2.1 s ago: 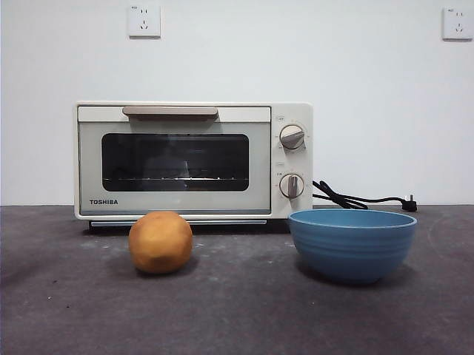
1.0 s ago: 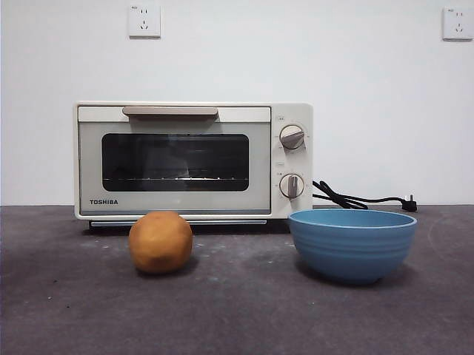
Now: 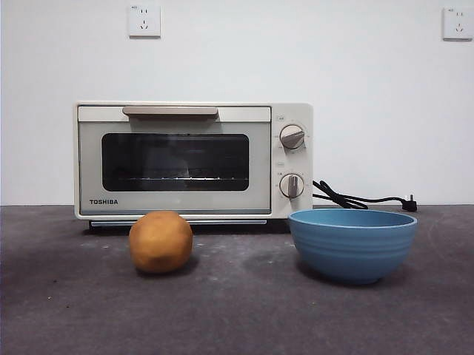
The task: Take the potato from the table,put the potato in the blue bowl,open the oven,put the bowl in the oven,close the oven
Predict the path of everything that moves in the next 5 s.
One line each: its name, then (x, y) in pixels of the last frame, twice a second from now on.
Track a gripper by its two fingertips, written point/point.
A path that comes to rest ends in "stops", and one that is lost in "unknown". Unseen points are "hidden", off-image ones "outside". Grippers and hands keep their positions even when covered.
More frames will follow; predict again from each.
orange-brown potato: (161, 242) (161, 242) (161, 242) (160, 242) (180, 173) (292, 124) (341, 212) (342, 230) (342, 221) (363, 237) (363, 237)
right gripper: outside (171, 45)/(242, 101) (129, 170)/(206, 192) (126, 225)/(192, 228) (150, 158)/(210, 163) (263, 112)/(320, 108) (310, 208)/(362, 204) (312, 227)/(364, 224) (310, 214)/(365, 211) (330, 133)/(390, 150) (390, 61)/(451, 90)

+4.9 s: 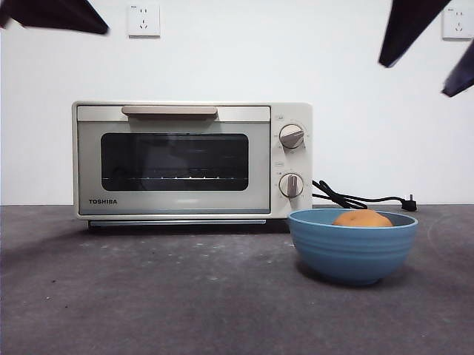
orange-brown potato: (363, 237) (363, 237) (363, 237) (363, 237) (363, 237) (364, 237) (329, 204) (232, 115) (218, 146) (227, 154) (224, 155)
blue bowl: (353, 246) (353, 246) (353, 246) (353, 246) (353, 246) (355, 245) (322, 211) (226, 121) (213, 147) (223, 155) (220, 158)
oven door with glass window: (175, 160) (175, 160) (171, 164) (157, 216) (156, 223) stops
left gripper: (106, 32)/(107, 29) (155, 104)/(157, 102) (163, 116)/(166, 113) (135, 127)/(140, 124) (132, 50)/(136, 47) outside outside outside outside outside outside
right gripper: (385, 65)/(447, 95) (420, 33)/(473, 59) (426, 38)/(473, 64) (434, 76)/(473, 97) (416, 161)/(455, 171) (396, 223)/(422, 225) (366, 203)/(375, 202) (269, 122)/(274, 124) (250, 150)/(255, 151) (258, 158)/(263, 160) (252, 152)/(264, 157)

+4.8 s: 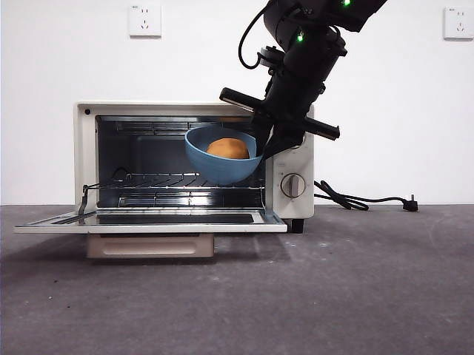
blue bowl: (223, 155) (215, 163) (215, 163) (215, 163) (215, 163) (215, 163) (215, 163) (215, 163) (217, 160) stops
oven door with glass window: (156, 223) (156, 223) (156, 223) (156, 223) (156, 223) (156, 223) (156, 223) (156, 223) (157, 214) (165, 169) (171, 164)
left gripper: outside outside outside outside (14, 88)/(17, 84) (6, 179)/(8, 176) (16, 233)/(18, 229) (31, 242)/(34, 238) (40, 226)/(42, 223) (70, 167)/(72, 164) (71, 136)/(73, 133)
right gripper: (258, 157)/(264, 158) (244, 143)/(265, 155) (246, 129)/(267, 135) (284, 50)/(307, 63) (306, 4)/(331, 21) outside outside outside outside outside outside

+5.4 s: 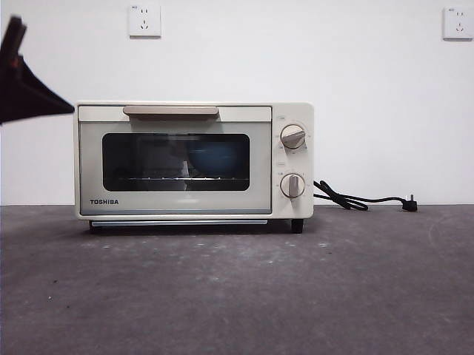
left gripper: (72, 112)/(73, 109) (50, 53)/(53, 49) outside outside outside outside outside outside outside outside outside

